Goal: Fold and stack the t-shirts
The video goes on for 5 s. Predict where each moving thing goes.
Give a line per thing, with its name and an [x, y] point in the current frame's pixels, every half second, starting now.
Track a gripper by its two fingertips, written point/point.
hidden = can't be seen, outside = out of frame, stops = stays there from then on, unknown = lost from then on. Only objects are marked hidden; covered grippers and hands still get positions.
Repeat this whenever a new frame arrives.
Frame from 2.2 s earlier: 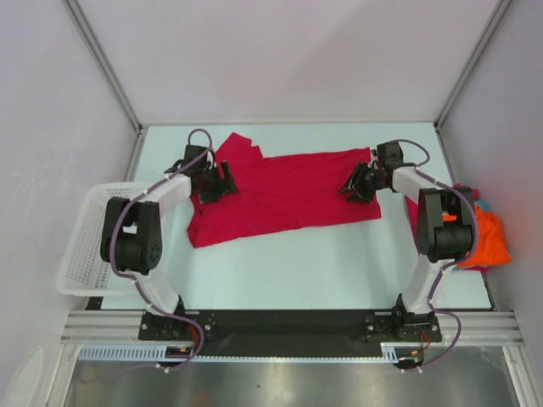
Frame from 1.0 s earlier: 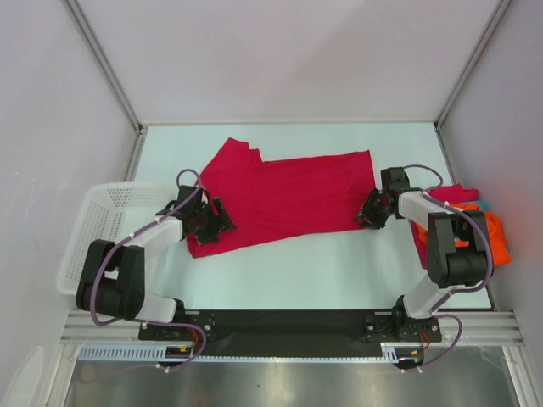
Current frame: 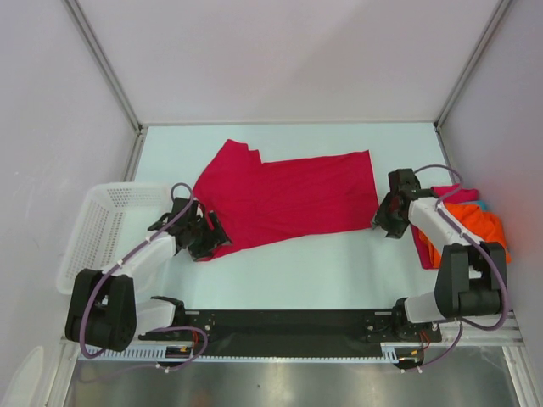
red t-shirt: [278, 198] [278, 198] [279, 198] [280, 198] [280, 199] [280, 200] [284, 208] [284, 212] stops
robot's left gripper: [213, 253]/[231, 242] [212, 252]/[231, 241] [212, 253]/[231, 242] [212, 253]/[231, 243] [212, 251]/[231, 241] [211, 251]/[230, 241] [209, 251]/[228, 241] [208, 253]/[227, 242] [207, 249]/[226, 239] [209, 180]/[228, 169] [211, 172]/[228, 161]
robot's right gripper: [375, 228]/[386, 234] [375, 221]/[386, 227] [376, 218]/[387, 224] [372, 215]/[382, 221] [372, 220]/[379, 223] [373, 229]/[373, 229] [374, 252]/[374, 252] [361, 263]/[366, 265] [353, 237]/[371, 245] [359, 193]/[374, 201] [367, 185]/[381, 194]

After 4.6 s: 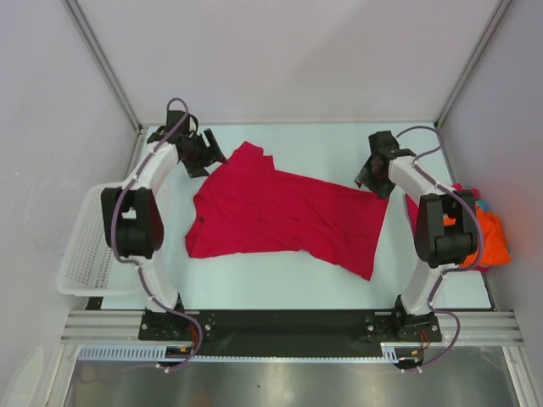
red t-shirt: [284, 214] [284, 214] [284, 214] [284, 214] [285, 214] [285, 215] [285, 215] [287, 218] [290, 224] stops
robot's left gripper: [209, 174]/[227, 163] [211, 170]/[227, 159] [204, 162]/[217, 150] [231, 163]/[244, 152] [245, 165]/[250, 161] [246, 170]/[246, 170] [239, 161]/[239, 161] [239, 170]/[239, 170] [234, 198]/[238, 196] [231, 189]/[247, 181] [219, 193]/[237, 185]
robot's right gripper: [362, 187]/[376, 196] [367, 185]/[381, 194] [367, 197]/[382, 205] [368, 198]/[383, 206] [373, 203]/[377, 205] [374, 207]/[374, 207] [370, 203]/[375, 206] [368, 203]/[373, 206] [366, 203]/[371, 206] [366, 201]/[374, 205] [370, 200]/[377, 204]

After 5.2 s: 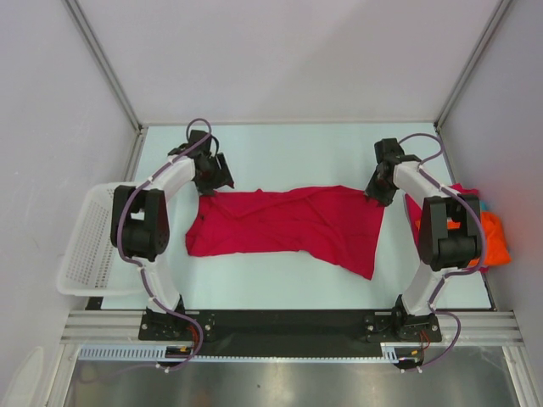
robot's left gripper: [215, 194]/[232, 187] [213, 195]/[230, 188] [227, 193]/[228, 192] [225, 192]/[226, 192] [216, 182]/[216, 182] [212, 192]/[213, 191] [204, 226]/[213, 222] [212, 218]/[224, 213] [228, 199]/[239, 195] [228, 203]/[239, 198] [228, 205]/[239, 200]
robot's right gripper: [370, 201]/[378, 205] [370, 202]/[378, 206] [370, 203]/[377, 206] [370, 205]/[377, 208] [370, 205]/[377, 208] [370, 205]/[377, 208] [370, 204]/[377, 208] [370, 192]/[379, 197] [371, 186]/[383, 193] [374, 186]/[384, 192] [380, 194]/[380, 194]

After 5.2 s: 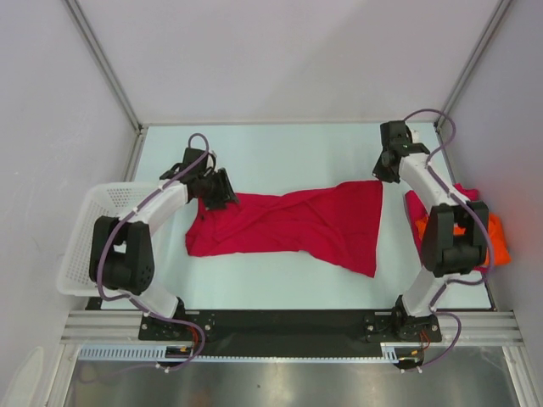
red t-shirt: [291, 226] [291, 226] [286, 227] [282, 229] stops
robot's right gripper: [383, 179]/[383, 179] [381, 187]/[381, 187] [369, 216]/[369, 216] [374, 239]/[374, 239] [376, 255]/[376, 255] [381, 266]/[381, 266] [374, 261]/[385, 266] [357, 248]/[371, 254] [366, 239]/[381, 247] [370, 241]/[383, 250] [371, 241]/[383, 250]

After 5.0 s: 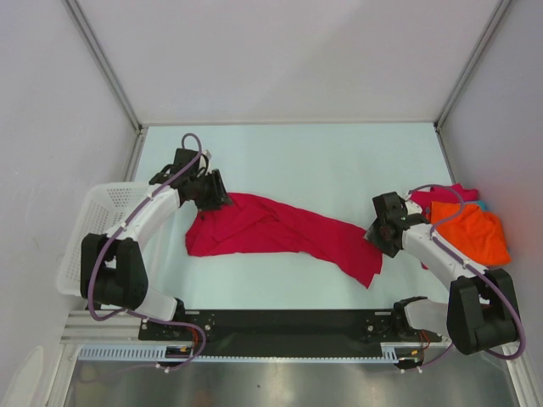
robot's left gripper: [220, 207]/[231, 204] [218, 207]/[229, 203] [217, 206]/[228, 202] [213, 205]/[224, 201] [211, 205]/[222, 201] [212, 205]/[222, 201] [231, 216]/[241, 212] [242, 220]/[252, 217] [238, 205]/[248, 202] [239, 210]/[248, 207] [247, 213]/[256, 211]
robot's right gripper: [371, 241]/[383, 250] [376, 247]/[378, 248] [378, 241]/[378, 241] [379, 222]/[379, 222] [386, 220]/[386, 220] [380, 213]/[389, 217] [378, 200]/[387, 205] [379, 205]/[388, 209] stops

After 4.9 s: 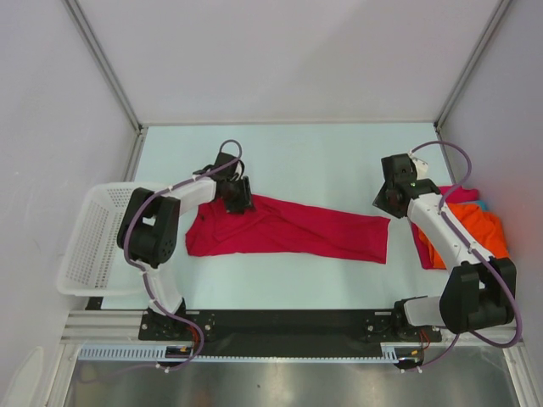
robot's left gripper: [245, 212]/[255, 210] [251, 213]/[251, 213] [243, 211]/[243, 211] [236, 218]/[236, 218] [235, 215]/[235, 215] [237, 208]/[237, 208] [240, 214]/[244, 214] [245, 216]/[245, 216] [239, 214]/[240, 214] [225, 219]/[245, 217] [207, 234]/[228, 229]

